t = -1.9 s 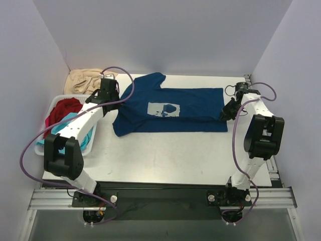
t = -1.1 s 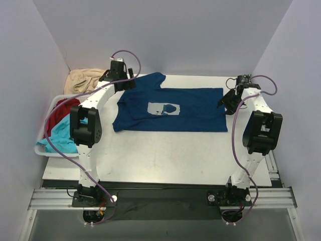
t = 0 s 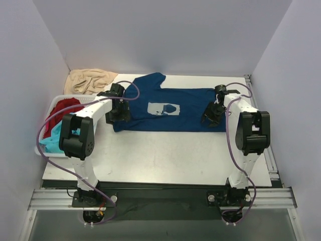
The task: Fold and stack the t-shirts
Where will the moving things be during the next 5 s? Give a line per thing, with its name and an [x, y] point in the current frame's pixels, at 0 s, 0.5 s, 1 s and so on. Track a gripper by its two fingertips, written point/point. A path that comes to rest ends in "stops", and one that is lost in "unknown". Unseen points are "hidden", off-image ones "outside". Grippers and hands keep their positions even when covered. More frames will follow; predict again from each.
navy blue t-shirt with white print: [168, 107] [168, 107] [164, 108] [162, 111] [162, 111] [163, 112] [165, 114] stops
robot's left gripper: [114, 124]/[127, 122] [110, 123]/[122, 123] [106, 123]/[117, 122] [103, 130]/[115, 129] [104, 121]/[118, 119] [111, 122]/[126, 119] [125, 126]/[133, 123] [131, 126]/[132, 126] [133, 116]/[133, 116] [141, 108]/[141, 108] [146, 107]/[146, 107]
robot's right gripper: [202, 123]/[208, 126] [201, 128]/[207, 131] [207, 135]/[212, 138] [212, 138]/[217, 140] [208, 121]/[214, 123] [209, 132]/[214, 134] [211, 136]/[216, 138] [212, 135]/[217, 137] [214, 126]/[219, 128] stops

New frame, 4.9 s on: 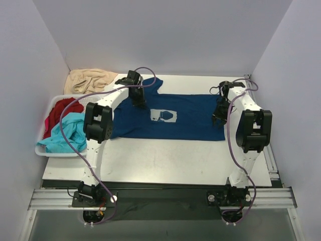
navy blue t-shirt with white print: [165, 114] [165, 114] [165, 114] [164, 114] [163, 116] [163, 122] [168, 132] stops
robot's left gripper: [146, 108]/[146, 108] [141, 101]/[153, 100] [127, 118]/[141, 116] [117, 126]/[131, 124] [111, 127]/[125, 125] [108, 137]/[122, 135] [102, 144]/[118, 143] [117, 106]/[131, 103] [131, 96]/[140, 93] [136, 100]/[143, 98] [140, 103]/[140, 103]
robot's right gripper: [214, 126]/[218, 127] [212, 126]/[216, 127] [205, 127]/[209, 128] [197, 132]/[201, 133] [196, 135]/[201, 136] [202, 144]/[207, 145] [208, 154]/[213, 154] [205, 129]/[210, 130] [200, 121]/[205, 122] [198, 122]/[203, 123] [197, 123]/[201, 124]

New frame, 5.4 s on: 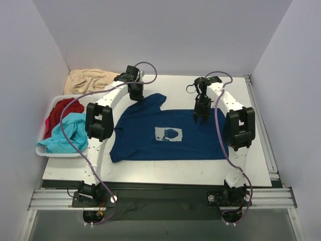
robot's left gripper: [143, 101]/[143, 101] [141, 93]/[141, 93] [142, 120]/[142, 120] [135, 121]/[147, 125] [132, 119]/[141, 120] [135, 121]/[139, 120] [135, 119]/[135, 119] [132, 116]/[137, 116] [133, 118]/[137, 117] [135, 120]/[136, 120] [135, 113]/[135, 113]

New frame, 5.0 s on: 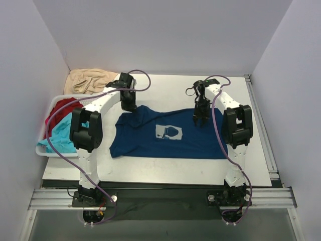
robot's left gripper: [135, 112]/[135, 112] [133, 109]/[134, 109] [130, 112]/[135, 112] [129, 114]/[135, 114] [131, 112]/[135, 111] [133, 112]/[133, 112] [130, 91]/[130, 91] [130, 81]/[130, 81] [131, 86]/[131, 86] [132, 86]/[132, 86] [131, 90]/[131, 90]
robot's right gripper: [196, 126]/[201, 127] [196, 126]/[201, 127] [196, 126]/[201, 127] [197, 126]/[201, 127] [197, 126]/[201, 127] [198, 127]/[202, 128] [209, 116]/[213, 118] [214, 111]/[217, 113] [218, 106]/[223, 109] [221, 103]/[225, 106] [219, 107]/[223, 109]

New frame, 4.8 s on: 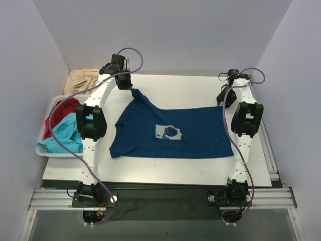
navy blue t-shirt with white print: [171, 131] [172, 129] [172, 128] [173, 127] [173, 127] [172, 128] [172, 133] [172, 135] stops
robot's left gripper: [132, 89]/[132, 89] [131, 90]/[131, 90] [131, 82]/[131, 82] [132, 82]/[132, 82] [131, 88]/[131, 88] [126, 84]/[126, 84] [122, 102]/[122, 102] [120, 109]/[120, 109] [120, 131]/[120, 131] [111, 148]/[123, 145] [118, 135]/[128, 133]
robot's right gripper: [219, 105]/[224, 109] [220, 108]/[222, 109] [226, 107]/[227, 108] [229, 102]/[230, 103] [231, 102]/[233, 103] [231, 112]/[232, 114] [232, 119]/[234, 120] [232, 127]/[233, 128] [231, 131]/[235, 134] [232, 134]/[236, 137] [226, 126]/[231, 129]

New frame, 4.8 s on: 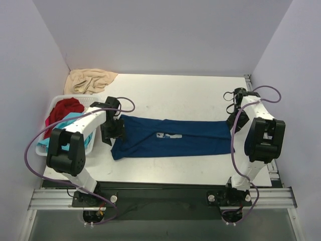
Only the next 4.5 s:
navy blue t-shirt with white print: [172, 138] [172, 138] [172, 138] [172, 138] [172, 138] [172, 138] [172, 138] [171, 137] [167, 136] [166, 132]
robot's left gripper: [112, 145]/[124, 142] [129, 131]/[137, 130] [133, 128]/[140, 127] [138, 128]/[138, 128] [140, 126]/[140, 126] [142, 134]/[142, 134] [143, 143]/[143, 143] [137, 140]/[144, 141] [132, 132]/[136, 131] [134, 123]/[138, 122]
robot's right gripper: [231, 130]/[235, 133] [221, 125]/[226, 127] [221, 126]/[225, 128] [220, 126]/[225, 129] [219, 127]/[224, 129] [219, 127]/[223, 129] [217, 128]/[221, 130] [215, 126]/[220, 128] [202, 129]/[208, 130] [199, 133]/[205, 134]

